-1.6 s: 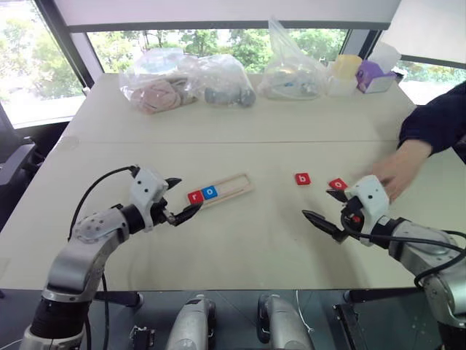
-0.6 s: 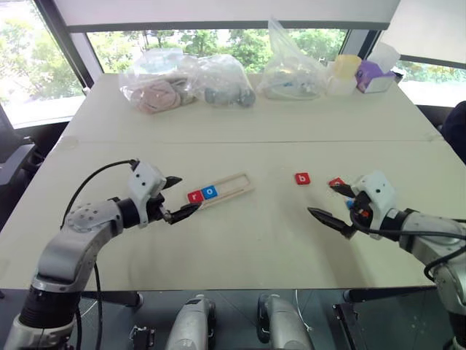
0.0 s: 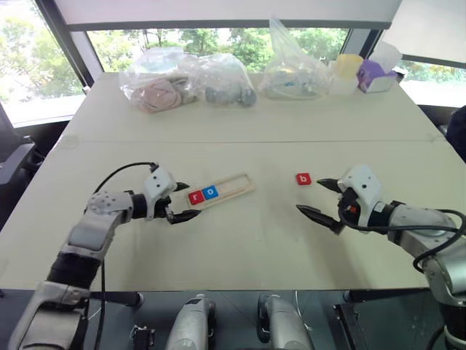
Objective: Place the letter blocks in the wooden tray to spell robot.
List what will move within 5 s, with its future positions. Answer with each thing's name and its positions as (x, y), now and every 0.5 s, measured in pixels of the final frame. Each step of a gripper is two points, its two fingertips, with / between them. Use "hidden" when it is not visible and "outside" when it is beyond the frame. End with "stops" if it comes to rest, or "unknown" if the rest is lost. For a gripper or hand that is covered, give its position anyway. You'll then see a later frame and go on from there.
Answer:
wooden tray: (221, 192) (222, 192) (223, 192) (251, 209) (269, 225) (272, 230) (272, 230) (272, 230) (270, 229) (265, 227) (262, 226)
red letter r block: (196, 197) (197, 197) (197, 196) (224, 209) (240, 220) (243, 223) (243, 223) (243, 224) (241, 224) (236, 223) (232, 223)
blue letter o block: (210, 192) (211, 192) (212, 192) (239, 207) (256, 220) (259, 224) (259, 224) (259, 225) (257, 224) (252, 223) (248, 223)
red letter b block: (304, 179) (304, 179) (304, 179) (314, 183) (317, 184) (317, 184) (317, 184) (317, 184) (314, 183) (309, 182) (304, 179)
red letter o block: hidden hidden (339, 186) (350, 191) (354, 193) (354, 193) (354, 193) (354, 193) hidden hidden hidden
left gripper: (190, 186)/(202, 211) (197, 186)/(206, 210) (203, 185)/(210, 209) (231, 197)/(235, 224) (249, 208)/(250, 236) (253, 212)/(252, 240) (252, 212)/(253, 242) (251, 212)/(253, 245) (242, 202)/(247, 236) (227, 186)/(234, 222) (214, 171)/(224, 209)
right gripper: (316, 182)/(296, 206) (320, 179)/(298, 203) (325, 177)/(300, 201) (335, 170)/(309, 194) (339, 172)/(313, 195) (336, 173)/(309, 196) (333, 174)/(307, 197) (329, 175)/(304, 198) (325, 173)/(300, 193) (320, 170)/(294, 184) (312, 168)/(289, 177)

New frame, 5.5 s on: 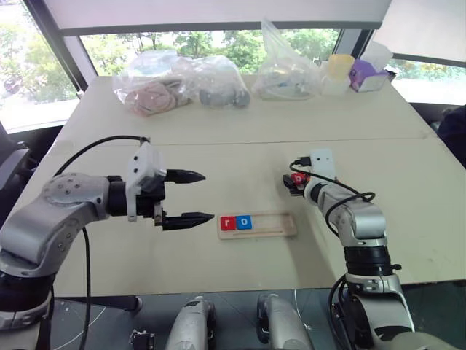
red letter b block: (299, 178) (296, 177) (320, 201) (323, 217) (323, 223) (324, 224) (326, 225) (327, 225) (328, 223) (285, 217) (267, 219)
left gripper: (206, 178)/(215, 216) (207, 179)/(214, 217) (214, 177)/(221, 214) (216, 175)/(223, 211) (216, 172)/(224, 208) (217, 171)/(226, 207) (218, 170)/(228, 207) (218, 170)/(227, 208) (218, 169)/(227, 207) (218, 171)/(227, 209) (210, 192)/(215, 233)
right gripper: (306, 168)/(284, 176) (300, 173)/(289, 179) (324, 196)/(312, 202) (328, 209)/(309, 217) (332, 203)/(308, 218) (327, 207)/(315, 231) (323, 210)/(321, 241) (321, 210)/(320, 238) (324, 214)/(323, 231) (279, 208)/(281, 226) (261, 211)/(264, 228)

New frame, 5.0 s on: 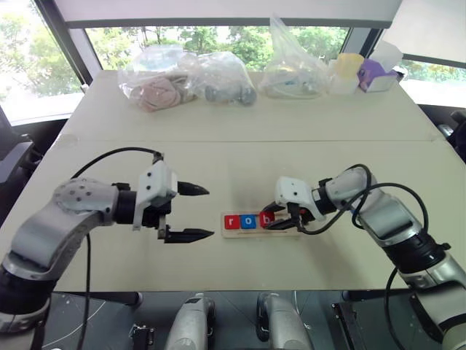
left gripper: (210, 192)/(215, 233) (206, 198)/(209, 239) (207, 197)/(211, 238) (208, 195)/(212, 237) (209, 195)/(212, 237) (209, 195)/(212, 236) (211, 192)/(214, 233) (214, 190)/(218, 232) (221, 193)/(224, 235) (223, 187)/(225, 229) (223, 187)/(225, 229)
right gripper: (261, 211)/(264, 228) (260, 212)/(261, 229) (258, 206)/(260, 226) (257, 188)/(259, 219) (263, 175)/(260, 205) (261, 180)/(259, 210) (267, 173)/(263, 203) (294, 163)/(283, 188) (342, 166)/(323, 177) (344, 174)/(320, 184) (338, 184)/(322, 190)

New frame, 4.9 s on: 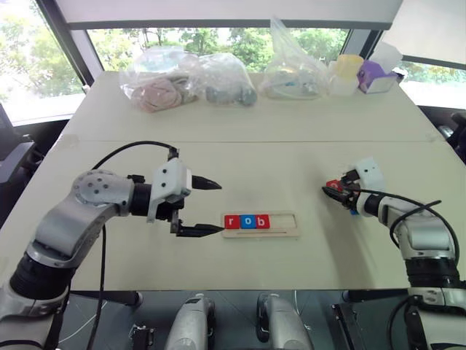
red letter o block: (335, 187) (334, 200) (334, 225) (325, 222) (317, 222) (317, 222) (320, 224) (321, 225) (318, 220) (299, 215) (284, 218)
left gripper: (223, 187)/(225, 229) (224, 187)/(226, 229) (223, 188)/(225, 230) (222, 189)/(224, 230) (220, 194)/(221, 236) (218, 195)/(219, 236) (219, 190)/(222, 230) (221, 179)/(226, 219) (220, 181)/(224, 221) (221, 183)/(225, 223) (220, 185)/(225, 225)
right gripper: (338, 182)/(322, 187) (337, 195)/(324, 199) (337, 220)/(325, 225) (329, 217)/(316, 221) (328, 197)/(302, 209) (333, 206)/(323, 233) (322, 209)/(315, 237) (320, 211)/(315, 234) (318, 212)/(316, 229) (298, 207)/(297, 224) (282, 210)/(283, 227)

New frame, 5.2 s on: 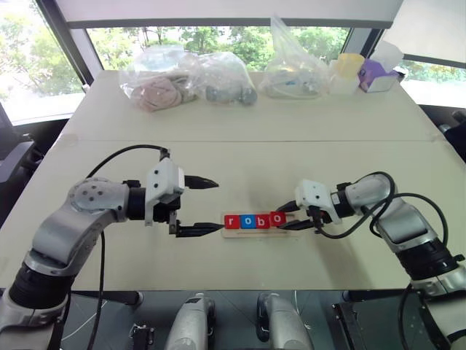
blue letter t block: hidden hidden hidden (358, 207) (358, 207) (357, 207) (356, 207) (355, 207) (340, 218) (331, 229) (328, 232)
right gripper: (276, 211)/(277, 227) (275, 209)/(278, 231) (273, 197)/(277, 230) (274, 174)/(271, 205) (277, 179)/(273, 209) (294, 175)/(286, 202) (355, 188)/(334, 199) (360, 197)/(340, 207) (344, 213)/(332, 218) (335, 220)/(316, 228) (341, 209)/(317, 226)

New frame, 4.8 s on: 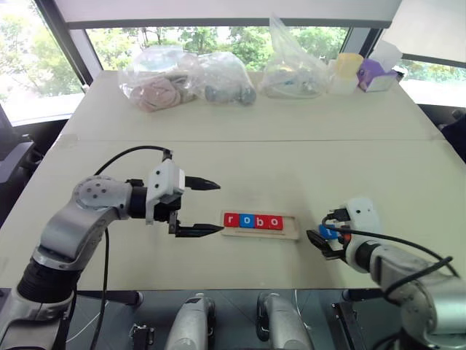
blue letter t block: (328, 232) (328, 232) (328, 232) (328, 231) (319, 228) (299, 221) (295, 222) (290, 222) stops
right gripper: (332, 219)/(307, 231) (350, 198)/(330, 223) (339, 210)/(331, 239) (331, 218)/(329, 245) (322, 220)/(321, 237) (302, 212)/(302, 230) (298, 213)/(298, 230) (293, 214)/(294, 231) (292, 212)/(293, 234) (291, 205)/(293, 238) (291, 197)/(293, 230)

